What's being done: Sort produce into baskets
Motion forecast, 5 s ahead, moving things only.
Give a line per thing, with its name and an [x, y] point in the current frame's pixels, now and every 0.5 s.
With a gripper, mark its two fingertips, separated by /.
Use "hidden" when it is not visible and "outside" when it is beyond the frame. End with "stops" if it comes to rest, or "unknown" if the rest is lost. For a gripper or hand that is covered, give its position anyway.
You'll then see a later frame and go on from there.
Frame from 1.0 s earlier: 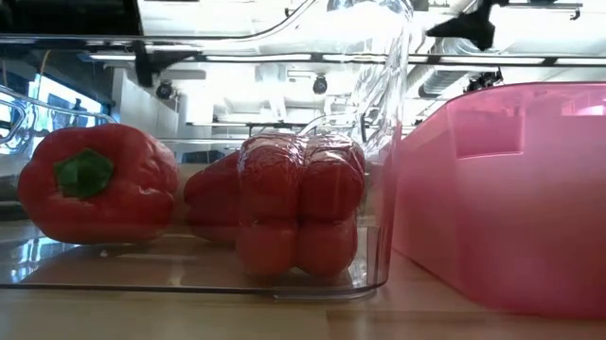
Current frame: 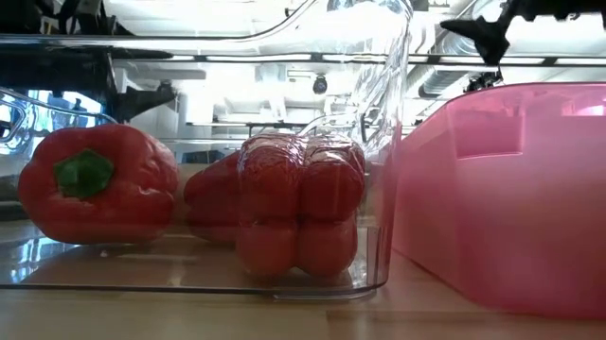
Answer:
robot's left gripper: [176, 96]/[173, 57] [175, 102]/[174, 65] [165, 126]/[166, 93] [165, 123]/[166, 90] [165, 115]/[164, 80] [164, 105]/[160, 68] stops
robot's right gripper: outside/[440, 23] outside/[465, 46] [506, 28]/[472, 74] [500, 79]/[473, 111] [496, 72]/[476, 117] [494, 50]/[469, 99] stops

